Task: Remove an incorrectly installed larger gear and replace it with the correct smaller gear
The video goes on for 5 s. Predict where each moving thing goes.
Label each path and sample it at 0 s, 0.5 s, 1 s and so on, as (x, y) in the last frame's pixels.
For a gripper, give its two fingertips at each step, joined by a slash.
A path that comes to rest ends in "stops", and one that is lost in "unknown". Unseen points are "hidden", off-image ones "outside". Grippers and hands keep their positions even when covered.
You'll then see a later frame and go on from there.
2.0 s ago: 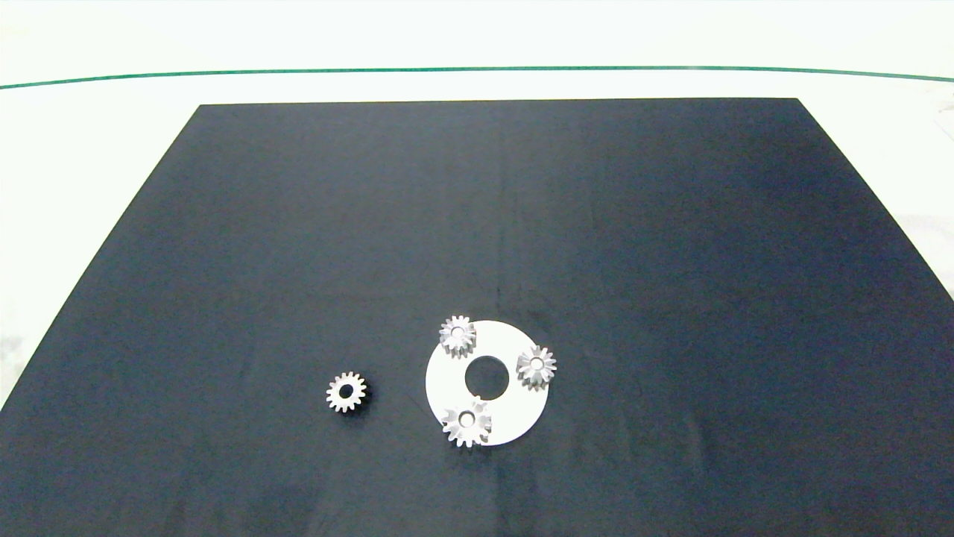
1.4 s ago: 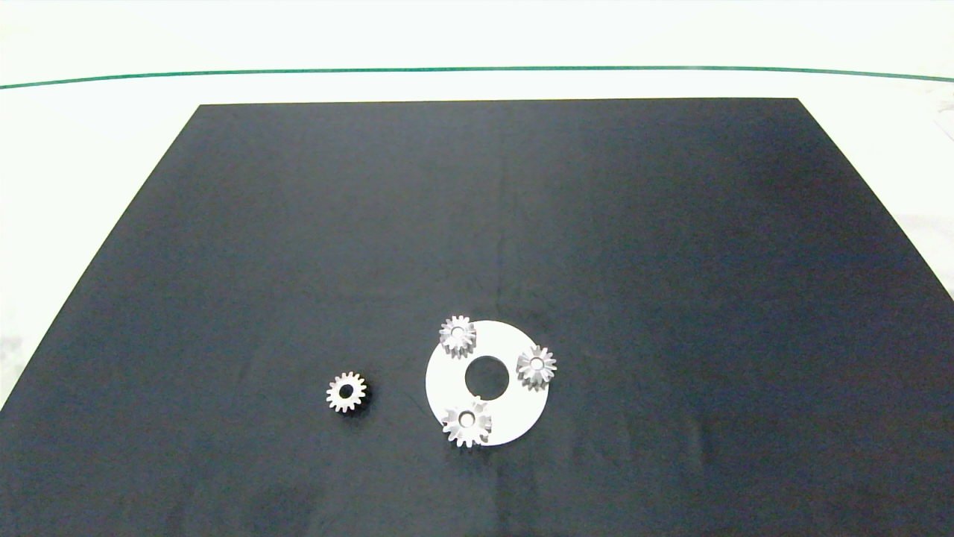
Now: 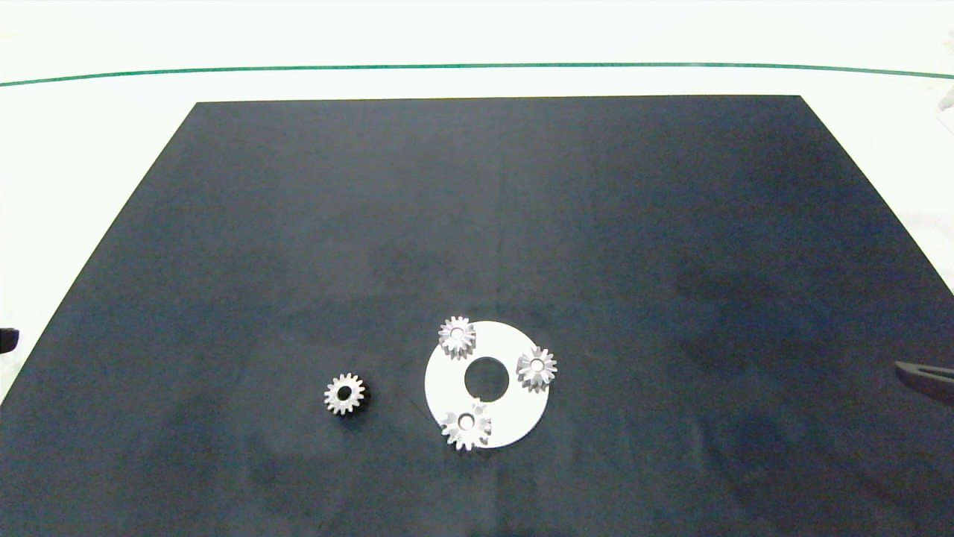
robot's right gripper: (909, 363)/outside (610, 376)/(649, 273) (492, 463)/(528, 347) (454, 474)/(489, 367) (461, 475)/(489, 381) (462, 468)/(485, 392) (459, 456)/(478, 396) (462, 448)/(476, 404) (463, 445)/(474, 410) (487, 440)/(498, 402) (557, 482)/(565, 441)

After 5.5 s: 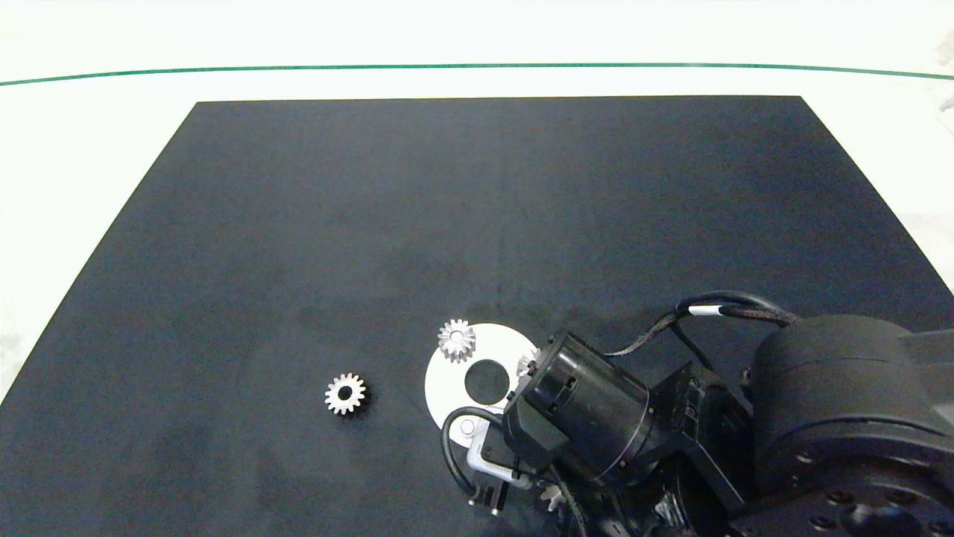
robot's left gripper: outside outside outside/(9, 314) (158, 295)/(254, 328) (258, 343)/(336, 392) (305, 369)/(373, 430) (325, 363)/(388, 423) (322, 375)/(375, 425) (327, 381)/(370, 421) (337, 384)/(370, 415) (340, 388)/(364, 410)
robot's right gripper: (564, 502)/(572, 462) outside/(588, 436) (642, 518)/(677, 393) (894, 414)/(943, 307) outside outside outside outside outside stops

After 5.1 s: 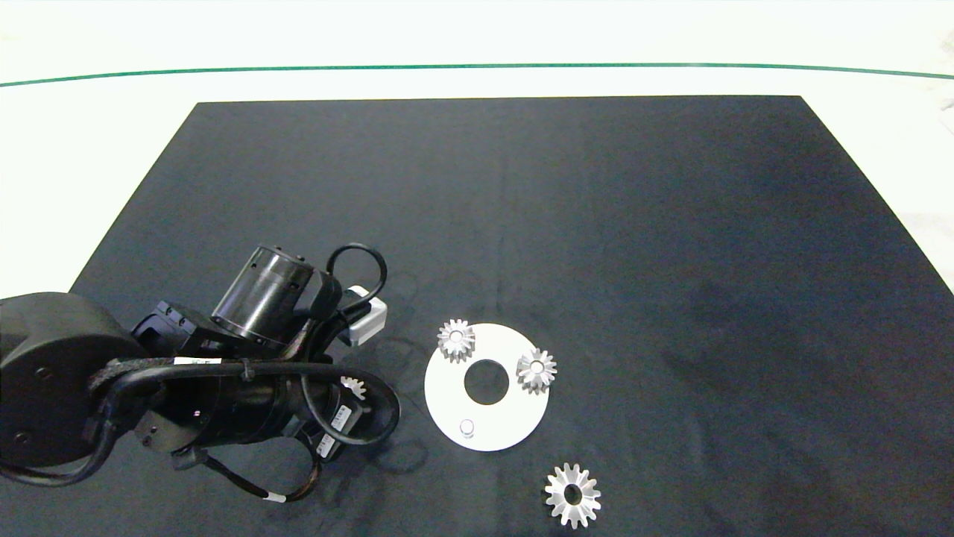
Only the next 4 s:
small silver gear: (347, 392) (366, 394) (385, 396) (406, 399) (461, 415) (467, 424) stops
robot's left gripper: (341, 390)/(362, 410) (341, 396)/(353, 406) (348, 396)/(353, 400) (412, 402)/(416, 406) (458, 418)/(462, 423) (466, 428)/(470, 433) (454, 412)/(487, 454) (439, 396)/(503, 478) (332, 354)/(410, 434)

